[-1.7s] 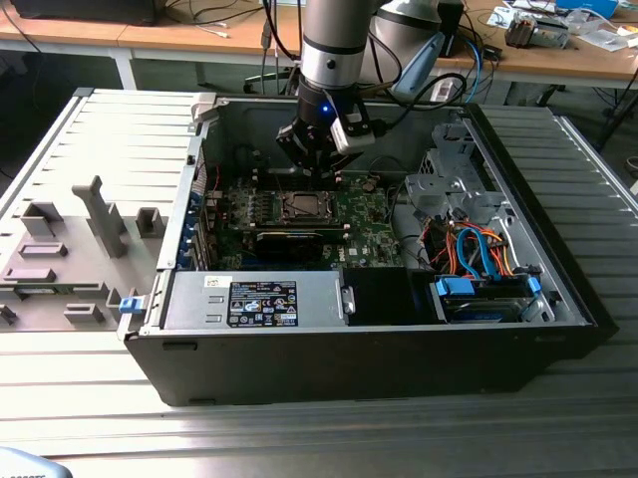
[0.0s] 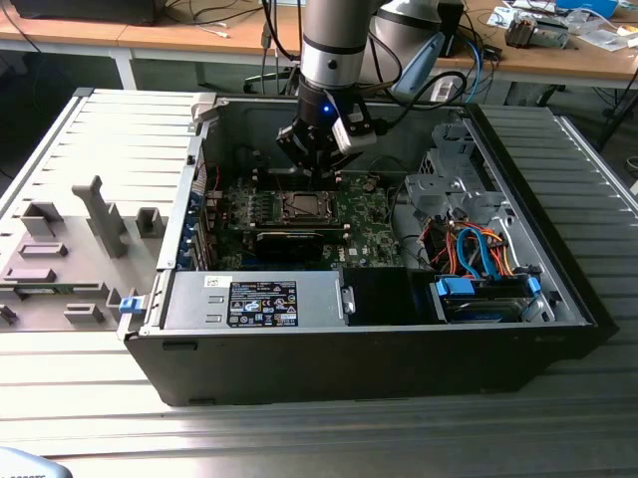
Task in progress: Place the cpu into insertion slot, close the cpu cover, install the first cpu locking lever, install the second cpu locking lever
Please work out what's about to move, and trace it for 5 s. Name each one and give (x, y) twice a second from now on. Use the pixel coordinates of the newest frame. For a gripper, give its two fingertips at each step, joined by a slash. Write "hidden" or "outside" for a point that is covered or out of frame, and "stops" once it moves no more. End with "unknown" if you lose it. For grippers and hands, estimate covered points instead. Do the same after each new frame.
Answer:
gripper: (316, 190)/(316, 190) (316, 190)/(316, 190) (319, 190)/(319, 190) (324, 191)/(323, 191) (323, 191)/(322, 191) (316, 190)/(316, 190) (313, 190)/(313, 190) (311, 190)/(310, 190) (309, 190)/(308, 190) (305, 190)/(305, 190) (303, 190)/(302, 190)

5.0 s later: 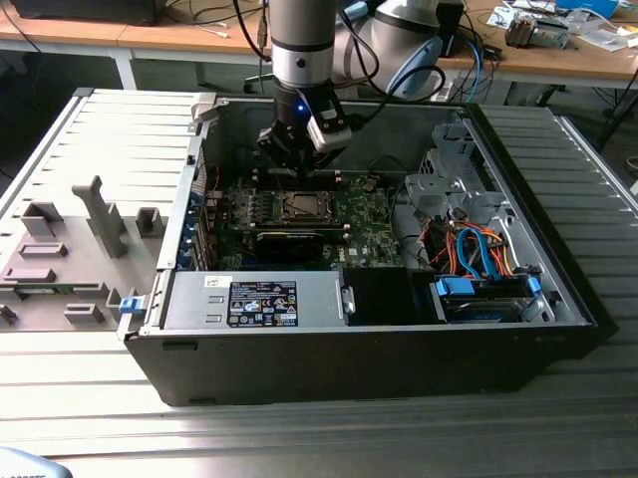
gripper: (303, 190)/(302, 190) (300, 189)/(299, 189) (297, 188)/(297, 188) (294, 188)/(294, 188) (290, 188)/(290, 188) (287, 188)/(287, 187) (285, 187)/(284, 187) (283, 187)/(282, 187) stops

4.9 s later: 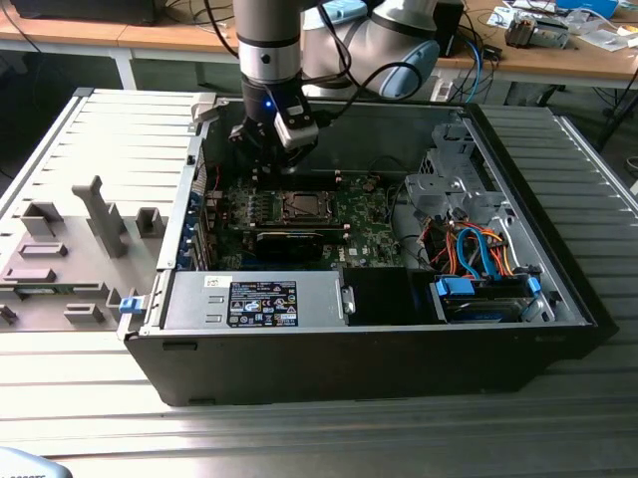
gripper: (278, 187)/(278, 187) (277, 187)/(277, 187) (275, 187)/(275, 187) (273, 186)/(273, 186) (270, 183)/(269, 183) (268, 178)/(268, 178) (268, 177)/(267, 177) stops

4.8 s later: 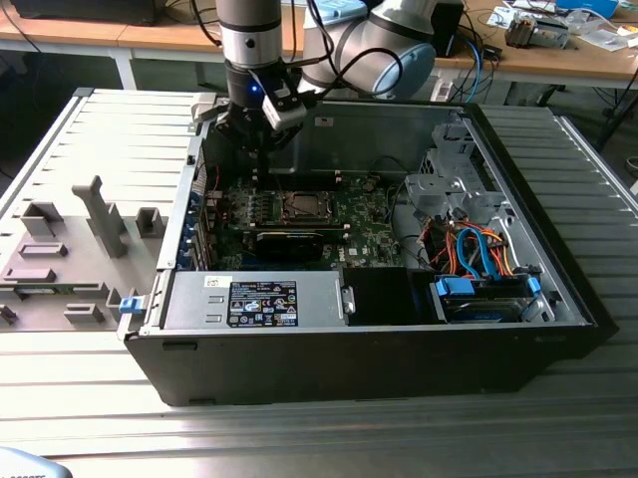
metal cpu locking lever: (277, 179) (278, 179) (279, 178) (279, 178) (280, 177) (281, 177) (282, 177) (283, 177) (295, 180) stops
gripper: (265, 172)/(265, 172) (269, 172)/(268, 172) (272, 172)/(272, 172) (274, 172)/(273, 172) (274, 173)/(274, 173) (276, 173)/(276, 173) (278, 173)/(278, 173) (280, 173)/(280, 173) (282, 173)/(282, 173) stops

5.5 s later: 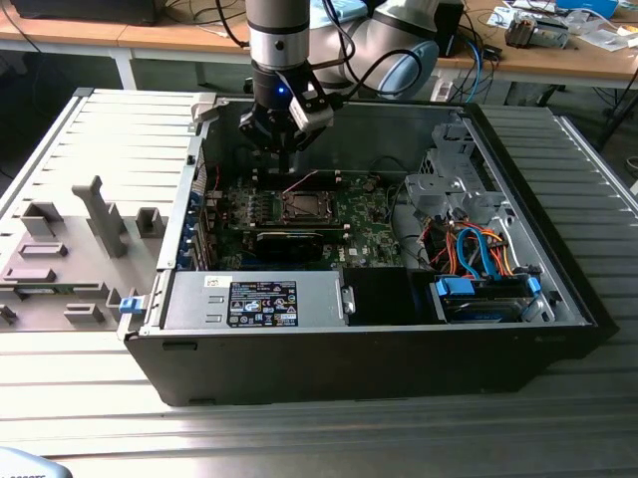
gripper: (286, 173)/(285, 173) (286, 173)/(285, 173) (286, 175)/(286, 175) (286, 176)/(286, 176) (287, 178)/(286, 178) (287, 180)/(287, 180) (289, 182)/(288, 182) (291, 183)/(290, 183) (295, 184)/(294, 184) (297, 185)/(297, 185) (303, 187)/(303, 187)

